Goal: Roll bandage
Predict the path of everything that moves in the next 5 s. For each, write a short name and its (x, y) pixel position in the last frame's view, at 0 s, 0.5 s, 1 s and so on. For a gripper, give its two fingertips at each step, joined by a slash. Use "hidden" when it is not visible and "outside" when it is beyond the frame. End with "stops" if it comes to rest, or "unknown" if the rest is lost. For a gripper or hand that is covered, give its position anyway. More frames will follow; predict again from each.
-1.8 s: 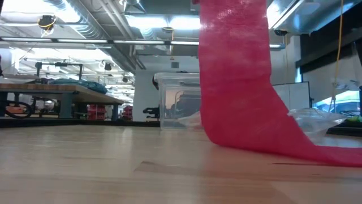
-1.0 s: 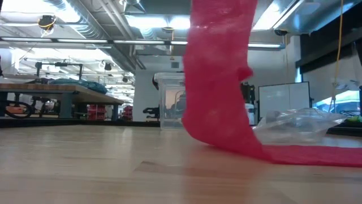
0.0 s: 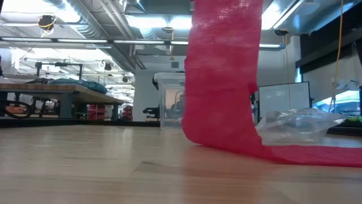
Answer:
red bandage: (230, 93) (246, 88) (262, 83) (271, 80) (270, 79) (269, 78) (308, 53) (288, 67) (239, 94) (241, 99) (259, 109)

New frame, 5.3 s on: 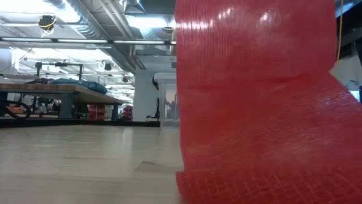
red bandage: (265, 108) (270, 105) (274, 102) (273, 102) (276, 102) (275, 102) (262, 106) (255, 108) (250, 110) (242, 111) (247, 113)
robot's right gripper: outside outside outside outside outside outside outside (323, 1)/(294, 28) (351, 83)/(312, 108) (326, 38)/(287, 81) (282, 109)/(279, 110)

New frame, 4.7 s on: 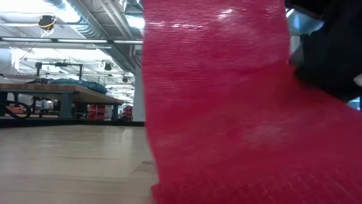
red bandage: (238, 112) (253, 113) (229, 112) (226, 112) (222, 112) (232, 111) (269, 102) (333, 36) (339, 43) (330, 70) (318, 75)
robot's right gripper: (300, 95)/(274, 116) (299, 141)/(298, 141) (294, 71)/(276, 85) outside outside outside outside outside outside outside outside

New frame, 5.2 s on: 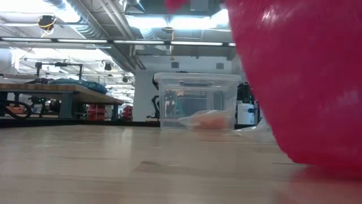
red bandage: (308, 76) (249, 105) (235, 113) (234, 113) (206, 109) (212, 99) (260, 74) (258, 71) (227, 44) (190, 32) (208, 48)
robot's left gripper: outside (167, 1)/(167, 0) (165, 1)/(165, 1) (165, 1)/(165, 1) outside outside outside outside outside outside outside
robot's right gripper: outside/(189, 1) (175, 22)/(181, 41) outside/(192, 20) (191, 7)/(197, 28) outside/(241, 17) (338, 10)/(300, 39) (345, 9)/(294, 62) outside/(292, 16) outside outside outside

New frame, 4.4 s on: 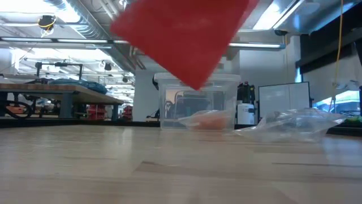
red bandage: (187, 28) (205, 45) (223, 61) (219, 83) (204, 96) (222, 104) (227, 103) (223, 100) (229, 99) (231, 97) (232, 97)
robot's right gripper: outside outside (233, 39)/(233, 39) (256, 1)/(246, 24) (256, 45)/(241, 51) (259, 27)/(242, 35) (268, 34)/(244, 43) (264, 8)/(237, 26) (270, 11)/(240, 31) (266, 16)/(236, 33) outside/(232, 14)

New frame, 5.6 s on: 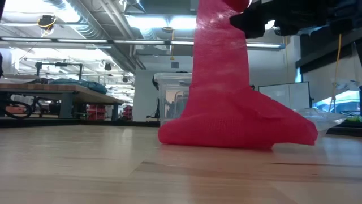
red bandage: (231, 96) (227, 93) (222, 85) (218, 76) (216, 76) (232, 74) (226, 75) (256, 64) (230, 67) (222, 68) (218, 63)
clear plastic bag: (295, 125) (294, 125) (289, 125) (283, 124) (283, 124) (286, 125) (294, 125) stops
robot's right gripper: (257, 11)/(229, 23) (239, 34)/(221, 42) (251, 23)/(233, 37) (240, 55)/(235, 66) (242, 68)/(236, 74) (266, 73)/(266, 73) (275, 65)/(274, 66) outside/(269, 9) outside/(272, 1) (252, 21)/(246, 40) (215, 30)/(217, 46)

